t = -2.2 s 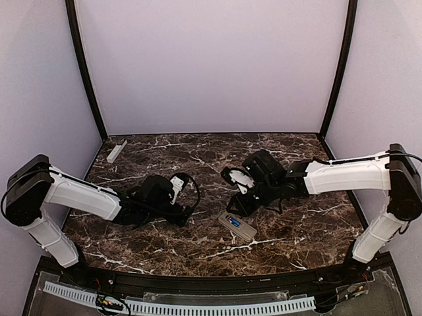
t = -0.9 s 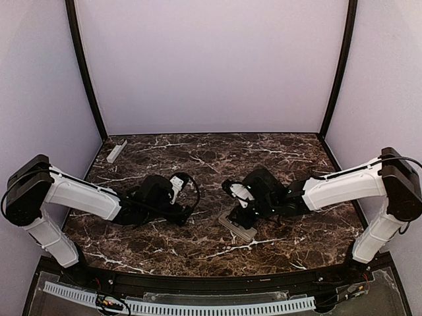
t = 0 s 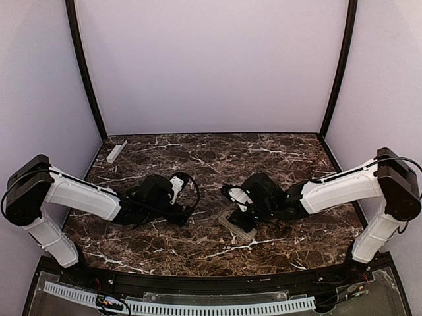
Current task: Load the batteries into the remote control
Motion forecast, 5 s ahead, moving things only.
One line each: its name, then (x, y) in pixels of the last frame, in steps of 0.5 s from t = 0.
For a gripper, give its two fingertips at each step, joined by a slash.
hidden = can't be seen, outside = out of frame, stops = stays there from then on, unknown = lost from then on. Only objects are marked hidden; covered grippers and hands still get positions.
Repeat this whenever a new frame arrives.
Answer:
left gripper: (183, 225)/(193, 209) (183, 225)/(193, 209) (183, 225)/(193, 209) (183, 226)/(193, 210) (183, 226)/(194, 211) (194, 222)/(203, 210) (206, 218)/(213, 210) (218, 213)/(222, 209) (225, 212)/(228, 210) (227, 214)/(229, 212) (227, 216)/(229, 214)
right gripper: (228, 220)/(241, 227) (228, 220)/(241, 227) (228, 220)/(241, 227) (228, 220)/(241, 228) (228, 220)/(241, 229) (232, 222)/(244, 230) (236, 224)/(248, 231) (241, 226)/(252, 233) (243, 228)/(254, 234) stops

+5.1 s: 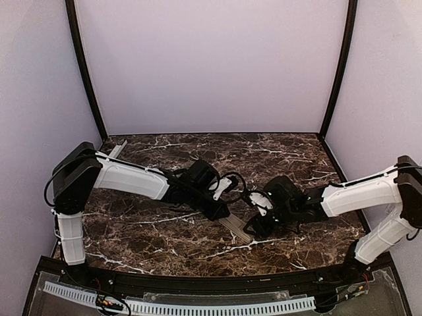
grey battery cover: (233, 219) (233, 219) (233, 219) (232, 220) (228, 226) (226, 228) (226, 228) (226, 228) (227, 229) (230, 229) (232, 230)
left gripper: (227, 216)/(229, 214) (227, 216)/(229, 214) (228, 217)/(230, 215) (228, 219)/(231, 216) (226, 218)/(229, 216) (224, 224)/(227, 221) (223, 228)/(227, 225) (226, 229)/(229, 226) (226, 228)/(230, 225) (224, 223)/(227, 220) (223, 220)/(226, 218)
right gripper: (243, 230)/(253, 236) (244, 231)/(253, 237) (243, 231)/(253, 237) (242, 230)/(253, 236) (239, 227)/(250, 233) (242, 215)/(254, 224) (247, 206)/(261, 217) (252, 202)/(267, 215) (254, 201)/(269, 216) (252, 204)/(268, 218) (252, 206)/(268, 219)

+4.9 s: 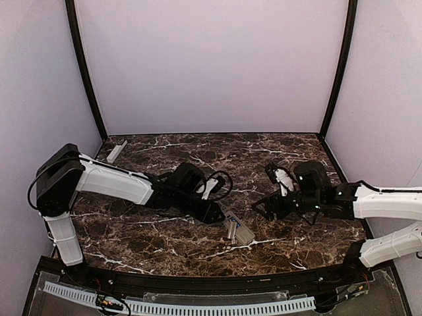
grey battery cover: (232, 230) (233, 230) (233, 231) (234, 231) (234, 232) (235, 232) (235, 233) (234, 232) (231, 229) (228, 226) (226, 224)
left gripper: (222, 220)/(226, 217) (224, 221)/(227, 218) (226, 222)/(229, 220) (228, 223)/(231, 221) (229, 224)/(233, 222) (231, 225)/(235, 223) (233, 226)/(237, 224) (233, 225)/(237, 224) (230, 223)/(234, 221) (227, 220)/(231, 218) (225, 218)/(228, 216)
right gripper: (251, 206)/(267, 219) (253, 207)/(269, 220) (255, 208)/(271, 221) (257, 209)/(272, 221) (259, 210)/(274, 222) (261, 211)/(276, 223) (263, 211)/(278, 223) (264, 212)/(279, 224) stops

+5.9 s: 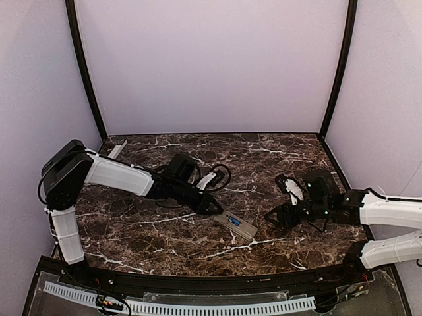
grey battery cover: (220, 219) (205, 223) (204, 224) (204, 224) (204, 224) hidden hidden hidden (173, 209) stops
left gripper: (220, 213)/(223, 211) (210, 205)/(216, 201) (170, 182)/(173, 172) (158, 184)/(161, 172) (155, 186)/(158, 172) (155, 186)/(158, 172) (159, 187)/(164, 173) (166, 189)/(173, 177) (170, 197)/(177, 189) (165, 208)/(170, 206) (165, 209)/(169, 207)
right gripper: (264, 217)/(279, 228) (261, 219)/(275, 230) (208, 205)/(220, 213) (195, 217)/(205, 222) (195, 220)/(204, 225) (197, 221)/(204, 227) (210, 216)/(220, 222) (224, 208)/(237, 216) (227, 209)/(241, 217) (239, 215)/(252, 223) (239, 216)/(252, 223)

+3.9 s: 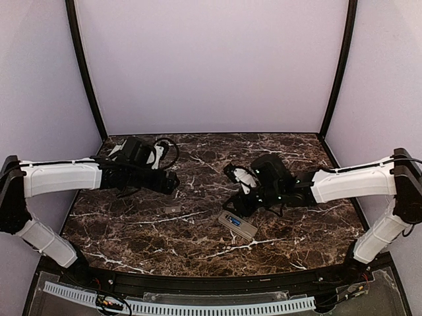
grey battery cover: (173, 209) (173, 209) (173, 209) (173, 209) (174, 211) (179, 192) (197, 181) (206, 185) (214, 191) (216, 194) (218, 197)
left gripper: (171, 193)/(179, 182) (166, 207)/(170, 205) (165, 208)/(169, 206) (164, 209)/(169, 207) (165, 210)/(168, 208) (171, 190)/(173, 188) (191, 174)/(192, 171) (203, 175)/(203, 172) (211, 179)/(211, 176) (208, 180)/(210, 176) (205, 182)/(208, 176)
right gripper: (223, 207)/(237, 215) (239, 215)/(252, 222) (239, 216)/(252, 223) (239, 216)/(253, 223) (239, 215)/(253, 222) (235, 198)/(254, 206) (230, 182)/(240, 187) (223, 180)/(228, 186) (216, 182)/(219, 188) (217, 185)/(220, 192) (218, 188)/(222, 195)

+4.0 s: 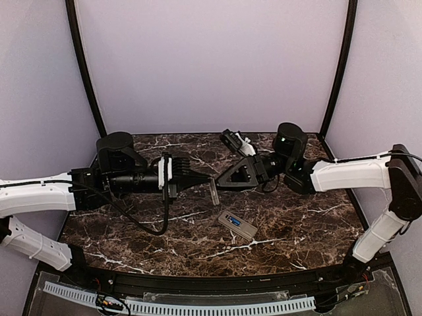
grey battery cover: (214, 192) (216, 194) (218, 197) (219, 199) (221, 202) (223, 204) (225, 207) (226, 209) (228, 212) (230, 215) (231, 217)
left gripper: (212, 179)/(212, 176) (208, 180)/(210, 176) (205, 182)/(208, 176) (201, 183)/(206, 175) (198, 185)/(204, 175) (194, 186)/(202, 175) (191, 187)/(200, 174) (187, 189)/(198, 174) (184, 190)/(196, 174) (180, 192)/(194, 173) (177, 193)/(192, 173)
right gripper: (216, 182)/(218, 188) (217, 185)/(220, 192) (218, 189)/(223, 196) (219, 192)/(225, 199) (220, 195)/(227, 203) (221, 199)/(229, 207) (223, 202)/(231, 210) (224, 206)/(233, 214) (225, 209)/(235, 217) (226, 212)/(237, 221) (227, 216)/(240, 225)

